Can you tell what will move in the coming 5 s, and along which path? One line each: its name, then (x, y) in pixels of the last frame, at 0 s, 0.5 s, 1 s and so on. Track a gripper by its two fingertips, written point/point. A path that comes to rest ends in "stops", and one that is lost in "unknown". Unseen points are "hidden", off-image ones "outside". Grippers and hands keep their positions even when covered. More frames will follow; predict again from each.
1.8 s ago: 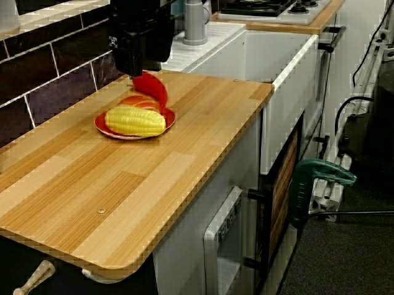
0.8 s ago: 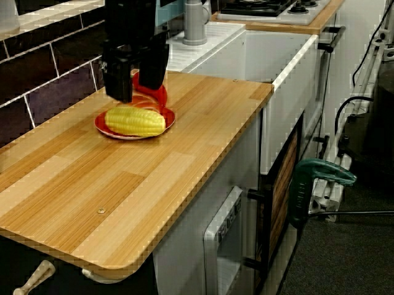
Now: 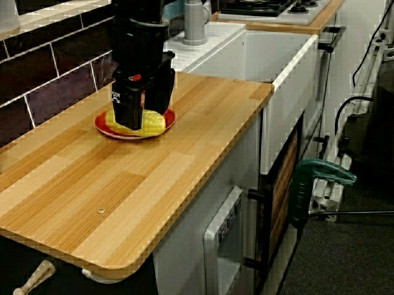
yellow toy corn cob: (135, 121) (135, 122) (134, 122) (138, 109) (144, 87) (154, 67) (180, 58) (206, 49) (209, 61) (207, 78) (204, 88)
black robot gripper: (131, 128)/(155, 113) (133, 132)/(155, 116) (135, 135)/(155, 119) (138, 122)/(160, 108) (142, 100)/(167, 87) (149, 80)/(177, 70) (171, 70)/(199, 64) (193, 60)/(222, 58) (196, 71)/(223, 71) (195, 88)/(220, 89) (186, 97)/(211, 97)

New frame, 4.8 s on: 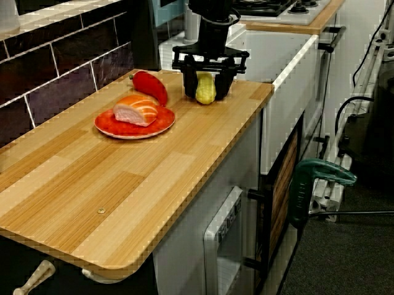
yellow toy corn cob: (205, 88) (202, 87) (199, 87) stops
toy salmon sushi: (136, 111) (136, 111) (136, 111) (136, 111) (136, 111) (136, 111) (136, 111) (136, 111) (136, 111) (124, 104) (96, 100)
black robot gripper: (194, 98)/(218, 100) (174, 96)/(201, 94) (154, 95)/(185, 88) (137, 95)/(170, 83) (131, 97)/(160, 86) (126, 100)/(151, 88) (127, 106)/(152, 94) (129, 113)/(154, 101) (129, 123)/(151, 109) (118, 121)/(138, 106) (90, 120)/(111, 104)

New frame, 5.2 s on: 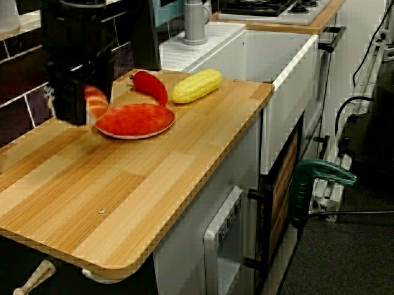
toy salmon sushi: (79, 103) (73, 141) (70, 167) (72, 176) (75, 184) (77, 181) (79, 178) stops
black robot gripper: (73, 124)/(97, 108) (66, 165)/(91, 144) (64, 192)/(90, 167) (67, 196)/(96, 170) (70, 200)/(101, 173) (80, 155)/(111, 133) (91, 111)/(122, 93) (104, 83)/(133, 68) (118, 67)/(144, 54) (130, 65)/(154, 53) (139, 72)/(161, 63)

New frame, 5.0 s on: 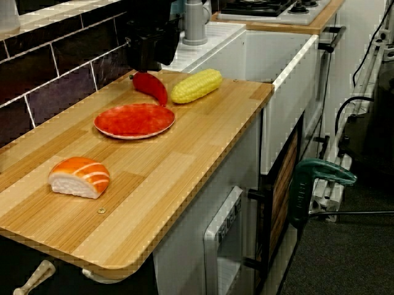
red toy chili pepper: (150, 87) (149, 88) (148, 89) (141, 83) (131, 72) (122, 57) (121, 26) (119, 1) hidden hidden hidden
black robot gripper: (139, 72)/(161, 63) (141, 83)/(161, 74) (144, 94)/(160, 86) (139, 93)/(153, 84) (128, 83)/(143, 73) (119, 68)/(134, 58) (116, 35)/(131, 27) (113, 9)/(128, 1) outside outside outside

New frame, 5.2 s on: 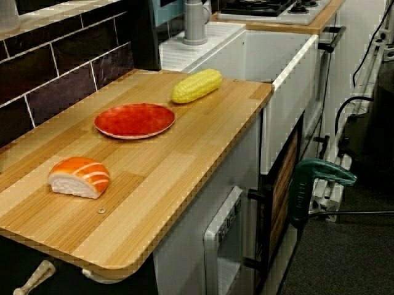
red toy chili pepper: hidden hidden hidden (133, 6) (131, 19) (128, 37) (126, 54) (130, 65) (135, 76) (139, 88) (139, 99)
black robot gripper: outside outside outside (126, 15)/(141, 6) (124, 30)/(141, 21) (122, 48)/(141, 39) (121, 67)/(141, 57) (126, 78)/(146, 68) (131, 88)/(150, 79) (136, 99)/(155, 89) (135, 109)/(154, 99)

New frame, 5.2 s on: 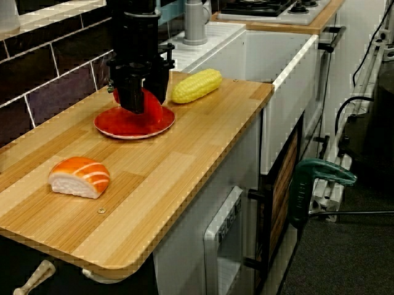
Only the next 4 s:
red toy chili pepper: (138, 103) (140, 107) (142, 110) (143, 113) (142, 114) (144, 115) (143, 107) (137, 84) (130, 61)
black robot gripper: (134, 113)/(153, 103) (132, 112)/(154, 100) (130, 112)/(155, 98) (128, 111)/(154, 96) (124, 112)/(148, 97) (130, 123)/(151, 107) (131, 121)/(151, 105) (123, 100)/(145, 84) (114, 79)/(139, 63)

